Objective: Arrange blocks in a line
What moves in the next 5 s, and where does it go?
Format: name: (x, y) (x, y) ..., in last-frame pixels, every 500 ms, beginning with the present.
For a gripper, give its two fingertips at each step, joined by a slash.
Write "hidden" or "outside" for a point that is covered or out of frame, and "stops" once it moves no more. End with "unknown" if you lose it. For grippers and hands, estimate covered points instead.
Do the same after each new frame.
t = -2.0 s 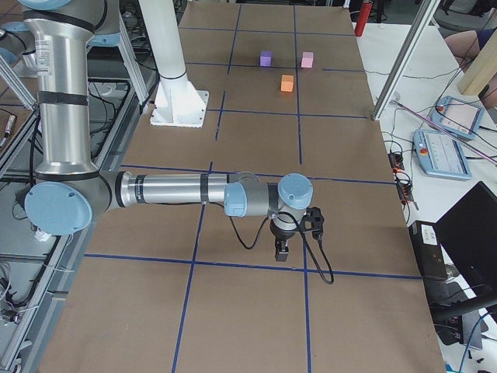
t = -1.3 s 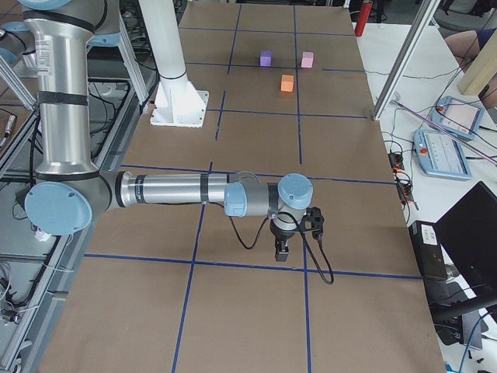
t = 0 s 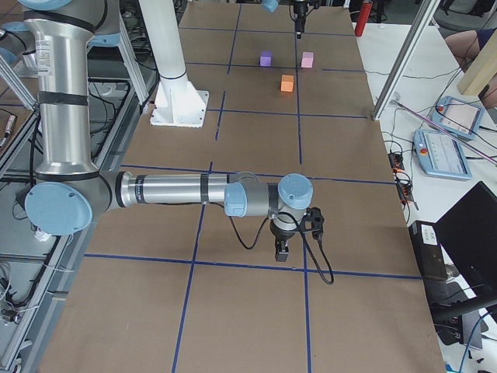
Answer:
orange block: (287, 83) (287, 83) (287, 83) (287, 83) (287, 83) (287, 83) (287, 83) (290, 75) (296, 60) (298, 49) (299, 39)
right gripper: (299, 39)/(299, 34) (294, 55)/(295, 50) (290, 70)/(291, 65) (288, 79)/(289, 73) (287, 82)/(288, 77) (287, 85)/(287, 80) (286, 88)/(287, 82) (289, 79)/(290, 74) (296, 63)/(296, 58) (298, 52)/(298, 46) (298, 42)/(299, 37)

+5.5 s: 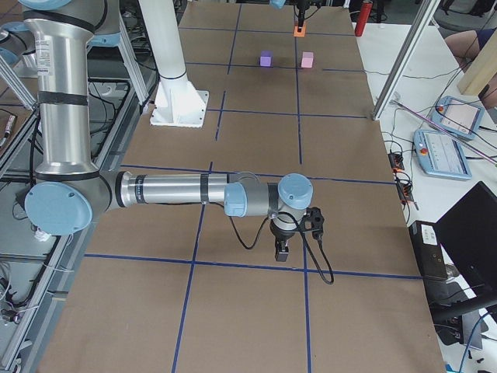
orange block: (300, 30) (293, 43) (289, 53) (287, 57) stops
right gripper: (299, 33)/(300, 28) (293, 46)/(293, 41) (288, 55)/(289, 51) (287, 59)/(288, 55) (287, 62)/(287, 57) (287, 62)/(287, 57) (287, 62)/(287, 57) (291, 54)/(291, 49) (296, 45)/(296, 40) (301, 34)/(301, 29) (305, 17)/(305, 13)

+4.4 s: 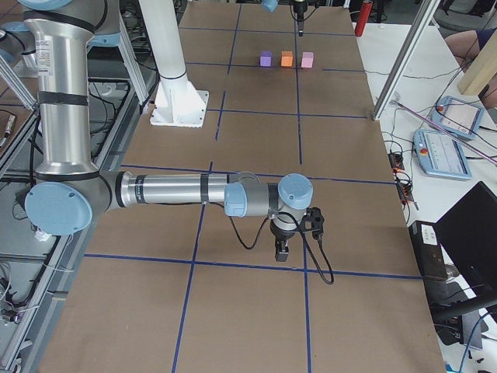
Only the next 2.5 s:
right gripper: (301, 37)/(301, 32) (305, 18)/(305, 14) outside outside outside outside

